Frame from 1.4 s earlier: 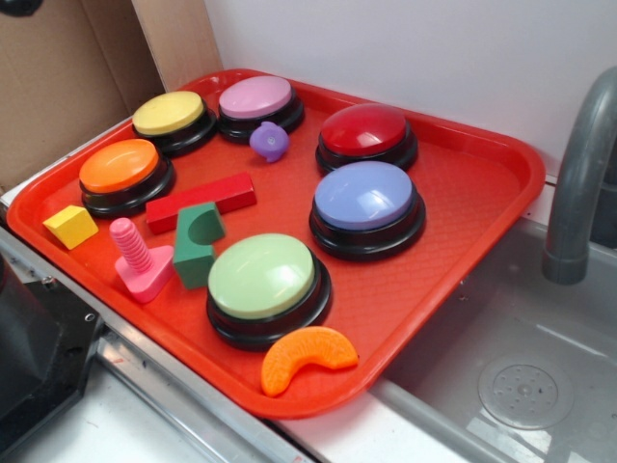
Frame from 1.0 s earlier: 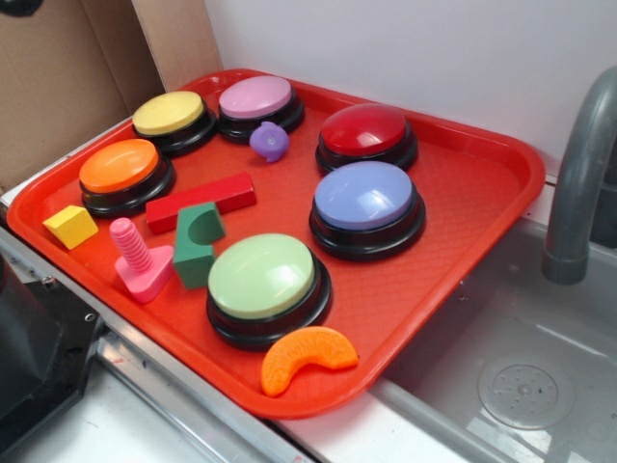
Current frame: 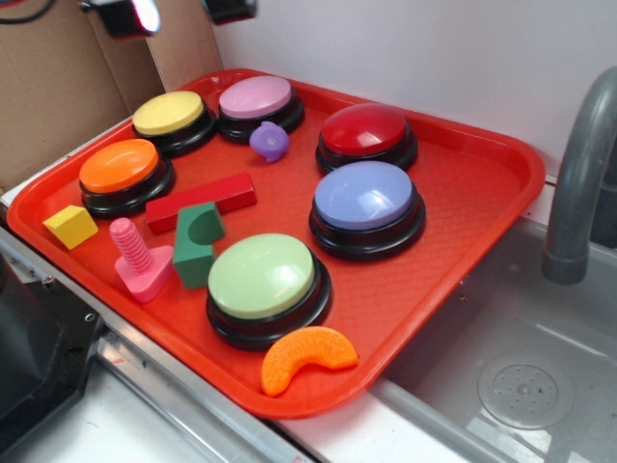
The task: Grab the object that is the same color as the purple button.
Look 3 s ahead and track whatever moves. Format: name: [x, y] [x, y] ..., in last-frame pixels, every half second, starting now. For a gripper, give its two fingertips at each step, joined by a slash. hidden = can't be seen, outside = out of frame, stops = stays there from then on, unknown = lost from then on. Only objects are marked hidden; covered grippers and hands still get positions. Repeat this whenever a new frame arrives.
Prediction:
small purple toy: [269, 141] [269, 141] [269, 141] [268, 141] [261, 135] [250, 116] [239, 96]
robot's right gripper: [148, 35]/[225, 20] [202, 64]/[272, 41] [229, 111]/[291, 88] [224, 134]/[286, 113] [225, 156]/[280, 136] [233, 163]/[277, 148] [220, 111]/[269, 104]

